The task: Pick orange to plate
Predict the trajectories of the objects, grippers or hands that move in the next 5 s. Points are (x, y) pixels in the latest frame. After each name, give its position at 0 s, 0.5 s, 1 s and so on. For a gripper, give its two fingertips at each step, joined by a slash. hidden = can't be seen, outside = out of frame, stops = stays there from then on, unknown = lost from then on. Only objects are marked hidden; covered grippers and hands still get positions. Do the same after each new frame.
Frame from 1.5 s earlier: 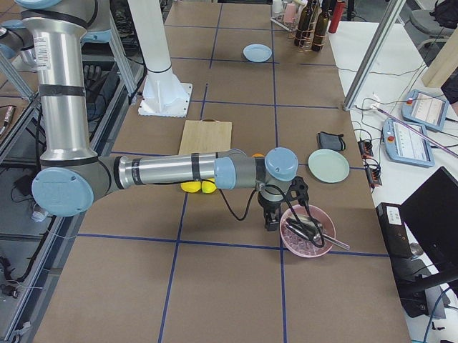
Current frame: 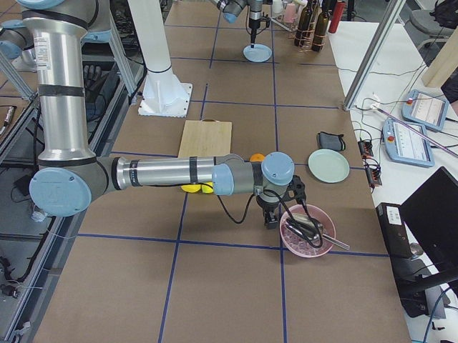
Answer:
light blue plate: (258, 53) (258, 57) (259, 60) (255, 78) (249, 99) (248, 101) stops
orange: (258, 161) (258, 161) (258, 161) (258, 161) (258, 161) (258, 161) (258, 161) (258, 161) (258, 161) (258, 161) (258, 152)
left gripper: (271, 228)/(271, 224) (270, 227)/(270, 222) (269, 226)/(269, 221) (269, 224)/(269, 220) (270, 218)/(270, 214) (272, 194)/(272, 190) (273, 172)/(273, 167) (264, 161)/(264, 153) (261, 165)/(262, 156) (257, 168)/(259, 158) (256, 159)/(259, 150)
right gripper: (253, 48)/(253, 45) (255, 51)/(255, 48) (258, 53)/(258, 51) (254, 70)/(254, 68) (249, 89)/(249, 87) (252, 88)/(252, 86) (254, 87)/(254, 84) (254, 87)/(254, 84) (253, 87)/(253, 84) (253, 87)/(253, 84) (256, 79)/(256, 76)

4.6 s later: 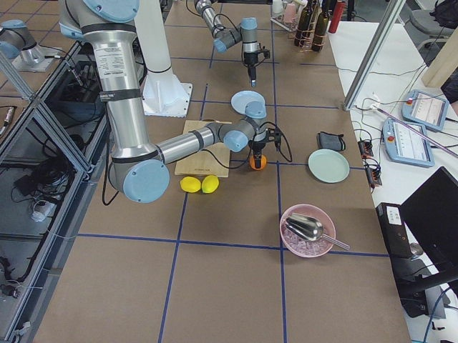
orange: (258, 161) (258, 150) (258, 135) (254, 119) (248, 102) (246, 97) (248, 100) stops
left gripper: (257, 168)/(258, 159) (256, 157)/(259, 148) (256, 142)/(260, 133) (251, 125)/(257, 117) (244, 108)/(252, 101) (242, 103)/(250, 96) (243, 105)/(252, 98) (242, 104)/(252, 97) (240, 105)/(248, 99) (244, 141)/(249, 135) (251, 188)/(252, 183)
right gripper: (253, 86)/(253, 84) (257, 77)/(257, 75) (262, 65)/(262, 62) (263, 55)/(263, 52) (263, 47)/(263, 44) (263, 44)/(263, 41) (263, 44)/(263, 41) (264, 45)/(264, 42) (264, 46)/(264, 43) (262, 33)/(262, 30) (259, 16)/(259, 13)

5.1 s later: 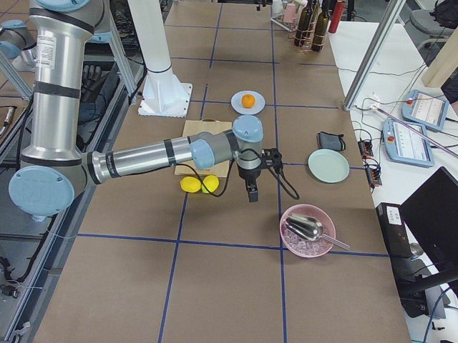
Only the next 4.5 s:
left gripper: (253, 202)/(253, 197) (250, 210)/(250, 205) (246, 219)/(246, 214) (243, 227)/(243, 222) (241, 229)/(241, 225) stops

